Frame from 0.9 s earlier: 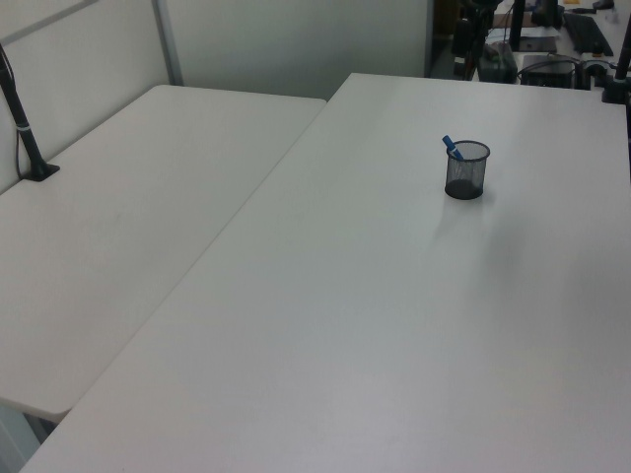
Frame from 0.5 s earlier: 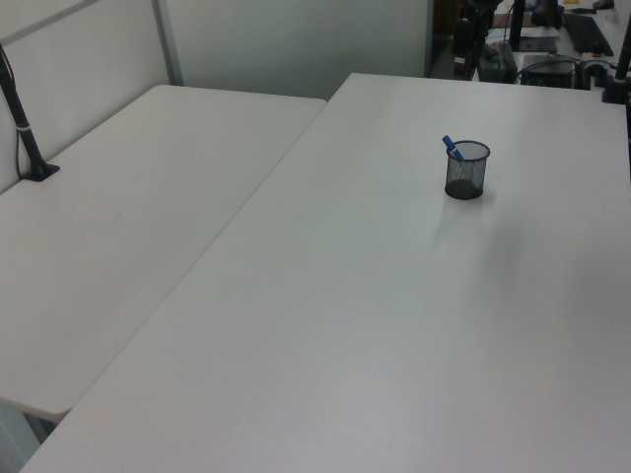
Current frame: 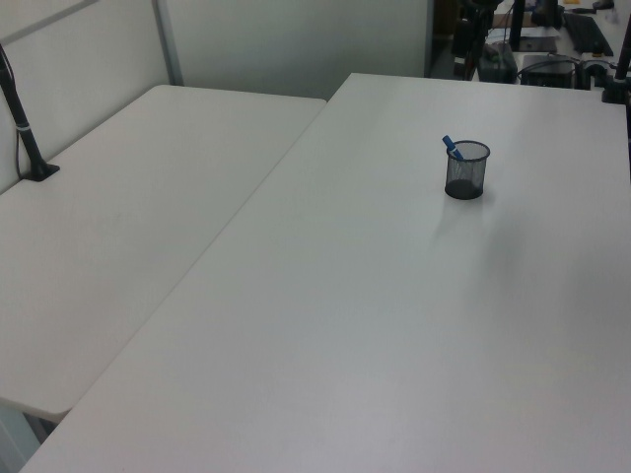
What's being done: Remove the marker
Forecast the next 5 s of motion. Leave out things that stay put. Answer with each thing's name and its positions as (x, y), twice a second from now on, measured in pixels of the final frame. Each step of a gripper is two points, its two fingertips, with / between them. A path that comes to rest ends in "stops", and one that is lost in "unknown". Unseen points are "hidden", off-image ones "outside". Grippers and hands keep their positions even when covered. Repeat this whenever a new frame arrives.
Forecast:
blue and white marker: (459, 160) (459, 160) (459, 160) (460, 160) (461, 160) (463, 151) (479, 90) (477, 123) (449, 195) (432, 232) (427, 238)
gripper: (474, 57)/(458, 75) (459, 93)/(453, 114) (454, 108)/(449, 132) (451, 127)/(445, 150) (446, 140)/(443, 149) (446, 135)/(444, 140) (461, 62)/(458, 66) (460, 84)/(458, 88) (426, 178)/(423, 181) (401, 222)/(398, 227) (396, 231)/(391, 238)

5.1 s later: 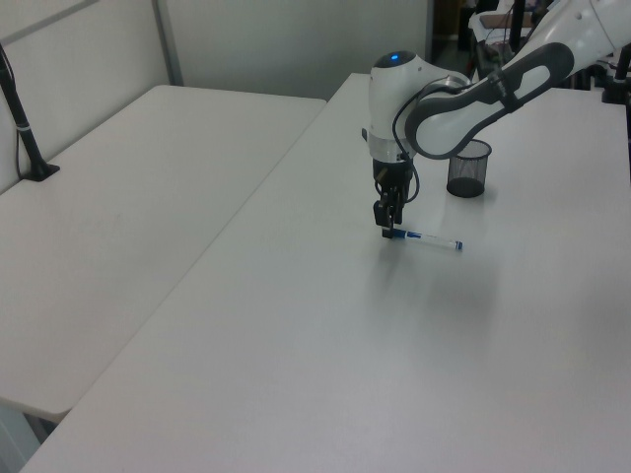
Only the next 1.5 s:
gripper: (395, 226)/(388, 237) (401, 169)/(385, 191) (451, 80)/(431, 99) (490, 46)/(468, 63)

